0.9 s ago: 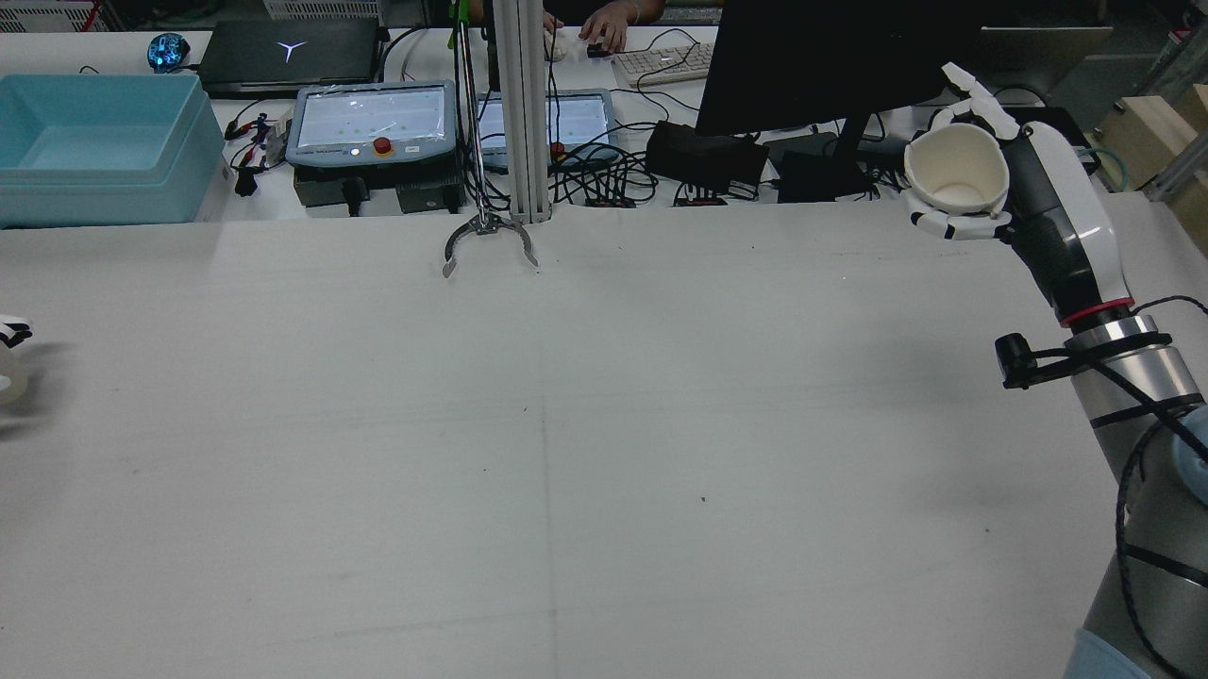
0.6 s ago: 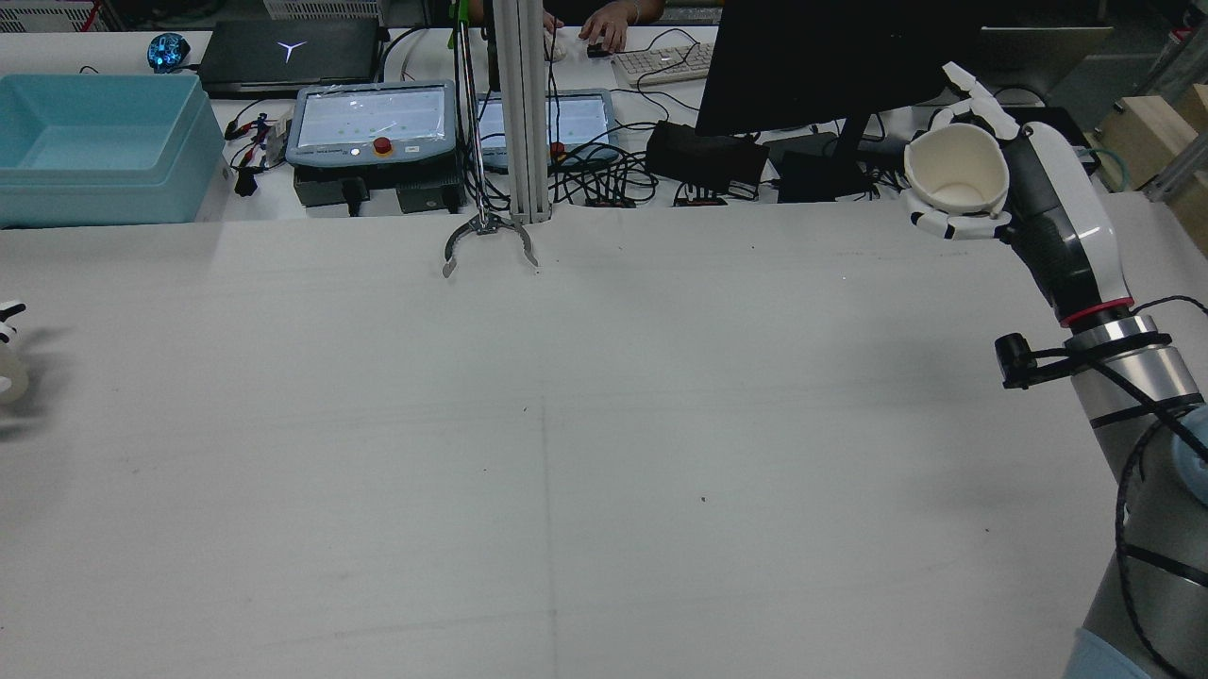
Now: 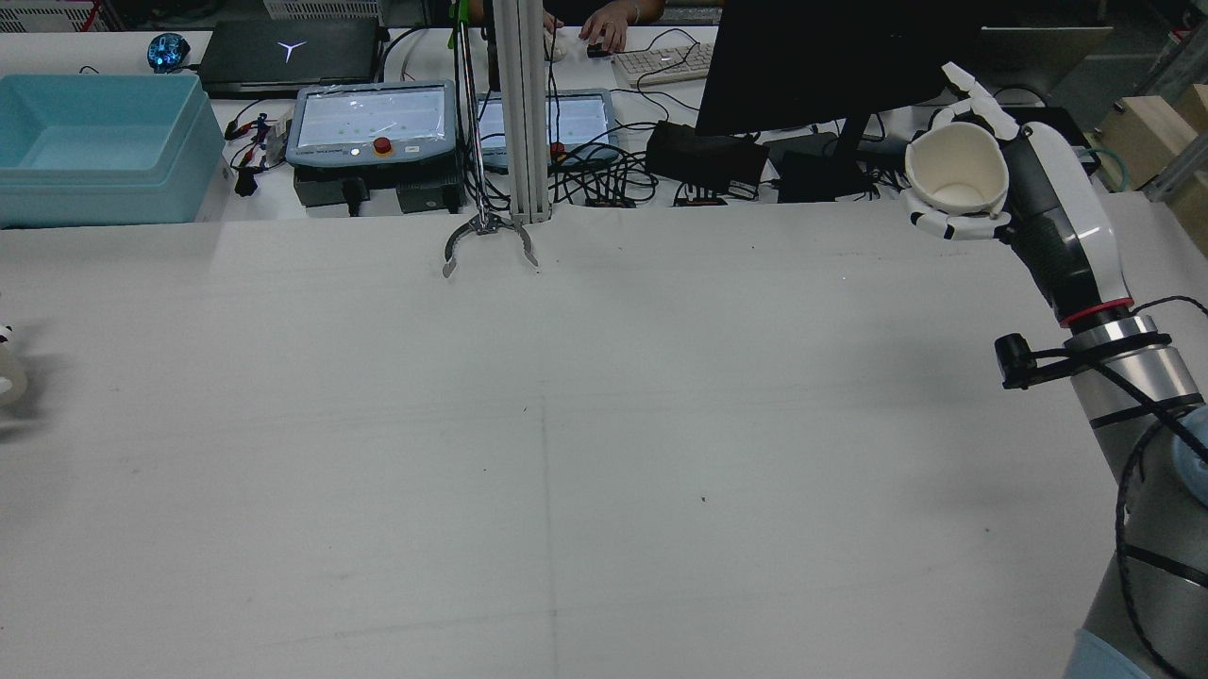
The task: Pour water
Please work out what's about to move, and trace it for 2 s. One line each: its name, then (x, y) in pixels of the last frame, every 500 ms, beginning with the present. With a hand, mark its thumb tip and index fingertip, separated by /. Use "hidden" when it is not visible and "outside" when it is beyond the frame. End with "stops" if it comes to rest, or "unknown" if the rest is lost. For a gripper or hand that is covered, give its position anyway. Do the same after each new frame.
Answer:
white paper cup: (953, 174) (954, 171) (959, 176) (959, 214) (942, 281)
white paper cup: (4, 375) (18, 372) (28, 370) (35, 373) (43, 377)
right robot hand: (915, 217)/(946, 66) (917, 215)/(947, 64) (922, 214)/(954, 71) (926, 240)/(956, 121) (913, 298)/(936, 206)

